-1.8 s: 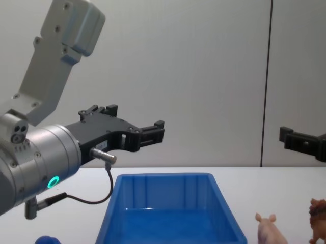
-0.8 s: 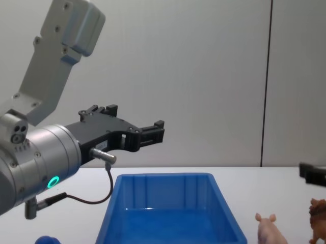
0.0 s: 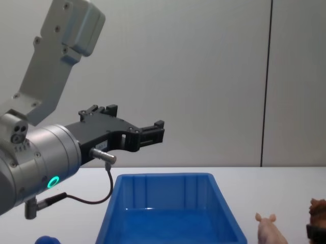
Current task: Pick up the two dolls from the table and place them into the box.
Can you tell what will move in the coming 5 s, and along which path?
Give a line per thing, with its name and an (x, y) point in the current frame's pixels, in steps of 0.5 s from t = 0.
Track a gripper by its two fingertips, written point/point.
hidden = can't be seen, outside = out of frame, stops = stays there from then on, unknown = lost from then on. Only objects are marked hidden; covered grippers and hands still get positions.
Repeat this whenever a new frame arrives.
brown toy lion: (323, 225) (323, 225) (314, 217) (291, 178) (245, 152) (209, 173) (177, 203) (151, 227) stops
right gripper: (310, 231)/(325, 224) (305, 243)/(325, 240) (312, 231)/(325, 226) (290, 188)/(307, 183) (245, 162)/(263, 157) (232, 166)/(257, 160) (228, 175)/(261, 170) (230, 189)/(271, 183) (251, 225)/(293, 217) (262, 242)/(296, 239) (269, 243)/(295, 240)

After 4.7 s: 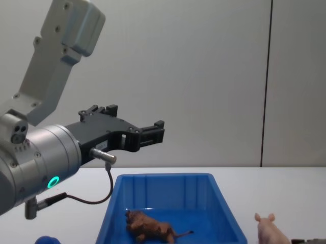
pink toy pig: (273, 236) (273, 223) (258, 178) (221, 152) (212, 185) (203, 219) (201, 225) stops
left gripper: (113, 109)/(160, 126) (113, 109)/(160, 126) (113, 109)/(160, 126) (113, 109)/(160, 126) (113, 109)/(160, 126) (113, 109)/(160, 126) (91, 125)/(140, 141) (65, 144)/(116, 160) (35, 169)/(89, 184) (17, 212)/(72, 223) (17, 231)/(71, 240)
right gripper: (266, 243)/(294, 243) (269, 234)/(293, 229) (254, 187)/(278, 183) (219, 154)/(242, 149) (217, 155)/(247, 150) (216, 156)/(252, 150) (227, 158)/(264, 151) (241, 160)/(278, 152) (253, 161)/(290, 153) stops

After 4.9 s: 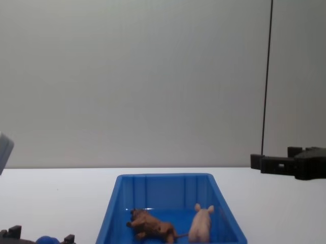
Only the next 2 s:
blue rounded toy: (48, 243) (48, 243) (45, 242) (80, 198) (115, 154)
left gripper: (16, 230)/(70, 239) (21, 236)/(73, 243) (29, 243)/(58, 243) (65, 196)/(94, 201) (101, 149)/(131, 158)

